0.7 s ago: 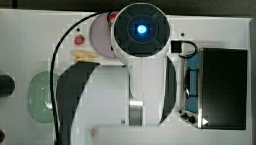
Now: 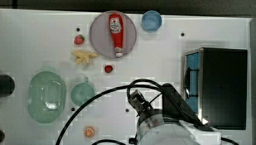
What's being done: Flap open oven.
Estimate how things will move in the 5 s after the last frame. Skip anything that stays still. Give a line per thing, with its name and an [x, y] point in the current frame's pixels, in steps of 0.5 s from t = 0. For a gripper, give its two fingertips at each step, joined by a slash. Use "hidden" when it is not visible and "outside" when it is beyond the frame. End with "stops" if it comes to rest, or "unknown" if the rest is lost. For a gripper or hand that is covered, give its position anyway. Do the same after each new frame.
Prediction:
blue oven door with black handle: [192, 83] [192, 83] [192, 83] [192, 83] [192, 83] [192, 83] [192, 83] [191, 83] [181, 83] [176, 82] [171, 82]
gripper: [157, 121]/[140, 99] [150, 107]/[144, 99] [162, 104]/[156, 97] [190, 92]/[183, 88] [201, 86]/[194, 85] [204, 91]/[197, 90] [198, 86]/[192, 85] [194, 84]/[187, 84] [183, 82]/[177, 82] [170, 81]/[164, 81] [159, 84]/[154, 84]

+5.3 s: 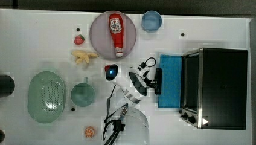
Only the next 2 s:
gripper: [156, 86]/[152, 86] [155, 86]/[150, 85] [143, 73]/[138, 70] [143, 63]/[137, 58] [149, 75]/[143, 69]

